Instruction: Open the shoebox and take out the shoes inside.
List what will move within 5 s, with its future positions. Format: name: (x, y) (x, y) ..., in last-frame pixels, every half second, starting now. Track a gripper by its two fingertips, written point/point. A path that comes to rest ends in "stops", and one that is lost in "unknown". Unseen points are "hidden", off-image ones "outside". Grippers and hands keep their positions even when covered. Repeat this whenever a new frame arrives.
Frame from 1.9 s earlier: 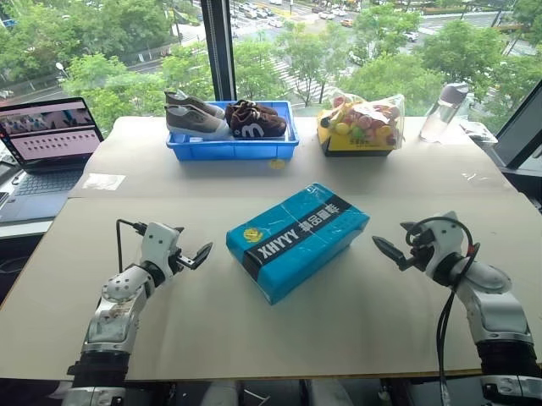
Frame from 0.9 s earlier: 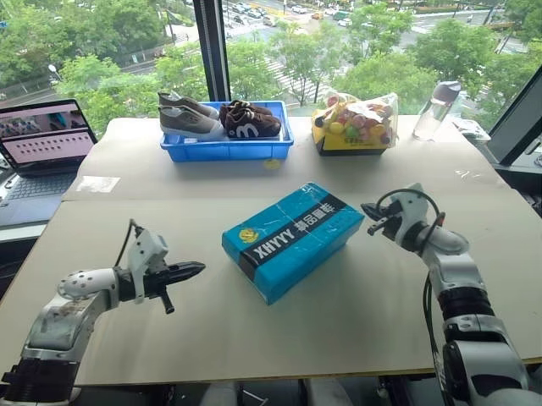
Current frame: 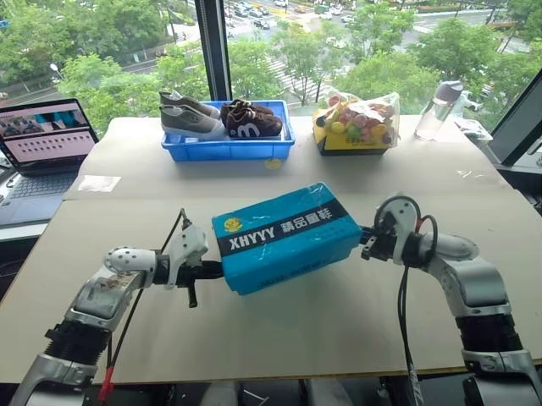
teal shoebox: (286, 239) (266, 246) (269, 253) (270, 255) (270, 255) (270, 250) (268, 241) (267, 244) stops
left gripper: (230, 267)/(232, 271) (204, 253)/(205, 258) (184, 233)/(188, 240) (170, 172)/(184, 198) (163, 171)/(177, 210) (157, 196)/(166, 237) (149, 193)/(162, 236) (154, 200)/(167, 243) (160, 206)/(173, 248) (165, 211)/(178, 252) (164, 211)/(178, 251)
right gripper: (352, 228)/(351, 232) (329, 262)/(329, 266) (356, 266)/(355, 269) (362, 281)/(359, 284) (338, 290)/(336, 293) (320, 250)/(318, 253) (304, 171)/(302, 174) (293, 185)/(291, 190) (279, 209)/(278, 221) (266, 233)/(264, 251) (267, 234)/(264, 248)

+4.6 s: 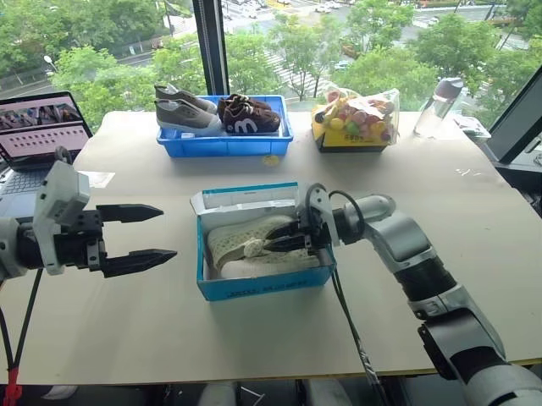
teal shoebox: (263, 244) (263, 244) (263, 244) (263, 244) (263, 244) (261, 244) (265, 227) (264, 247) (264, 244) (259, 241) (252, 213)
cream patterned shoe: (253, 238) (253, 238) (253, 238) (253, 238) (252, 237) (251, 236) (247, 197) (252, 237) (247, 236) (244, 223) (244, 201)
cream patterned shoe: (273, 261) (273, 261) (273, 261) (273, 261) (273, 256) (273, 244) (272, 198) (272, 250) (271, 241) (267, 229) (264, 211)
right gripper: (265, 237)/(263, 247) (267, 233)/(265, 248) (270, 230)/(267, 249) (266, 238)/(266, 248) (263, 234)/(264, 239) (260, 214)/(260, 218) (267, 165)/(266, 168) (267, 223)/(267, 228) (260, 212)/(259, 216) (252, 198)/(251, 202) (252, 183)/(252, 187)

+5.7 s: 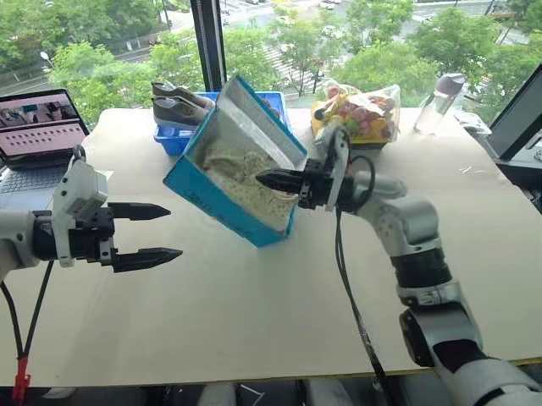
teal shoebox: (240, 165) (249, 219) (244, 222) (245, 237) (246, 270) (244, 281) (245, 280) (245, 280) (245, 280) (245, 280) (244, 301)
cream patterned shoe: (240, 164) (241, 201) (243, 197) (247, 205) (250, 222) (249, 225) (249, 225) (249, 225) (249, 224) (248, 223) (310, 170)
cream patterned shoe: (257, 194) (263, 192) (265, 187) (268, 207) (274, 257) (274, 284) (270, 286) (268, 287) (268, 287) (268, 287) (261, 305)
left gripper: (171, 212)/(183, 252) (174, 211)/(185, 251) (174, 210)/(186, 250) (176, 210)/(188, 250) (179, 210)/(189, 249) (180, 209)/(191, 248) stops
right gripper: (257, 175)/(256, 178) (249, 163)/(249, 166) (251, 159)/(250, 162) (252, 185)/(251, 188) (255, 237)/(254, 241) (254, 261)/(254, 266) (258, 255)/(256, 272) (263, 239)/(260, 265) (272, 219)/(268, 246) (283, 210)/(275, 239) (333, 175)/(326, 192)

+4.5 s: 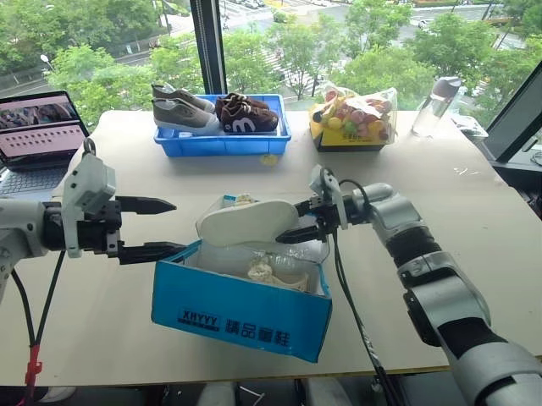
teal shoebox: (245, 280) (244, 301) (240, 317) (240, 317) (240, 317) (240, 317) (240, 317) (235, 316) (227, 315) (223, 310) (227, 290)
cream patterned shoe: (248, 223) (310, 170) (385, 152) (389, 175) (393, 198) (394, 202) stops
cream patterned shoe: (268, 287) (261, 305) (253, 319) (253, 319) (253, 319) (253, 319) (253, 319) (248, 318) (242, 318) (238, 312) (235, 285)
left gripper: (177, 207)/(188, 247) (181, 206)/(191, 246) (186, 206)/(196, 245) (191, 206)/(199, 245) (195, 205)/(203, 244) (196, 206)/(204, 245) (196, 209)/(204, 246) (194, 209)/(202, 246) (191, 208)/(200, 247) stops
right gripper: (283, 210)/(275, 239) (333, 175)/(326, 192) (398, 168)/(392, 174) (380, 176)/(374, 197) (362, 184)/(355, 220) (309, 221)/(318, 264) (259, 254)/(284, 299) (249, 270)/(271, 305) (238, 284)/(256, 308) (233, 289)/(243, 300) (231, 255)/(236, 266)

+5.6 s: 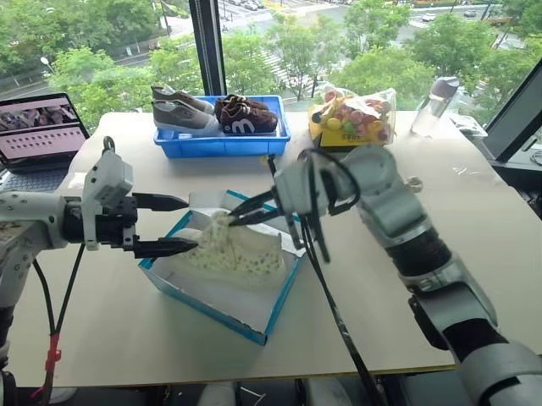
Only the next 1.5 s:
cream patterned shoe: (230, 253) (315, 165) (344, 181) (348, 198)
left gripper: (190, 205)/(199, 244) (195, 202)/(204, 240) (202, 204)/(210, 241) (201, 207)/(210, 244)
right gripper: (228, 215)/(228, 225) (321, 132)/(319, 138) (351, 156)/(349, 160) (357, 179)/(355, 183)

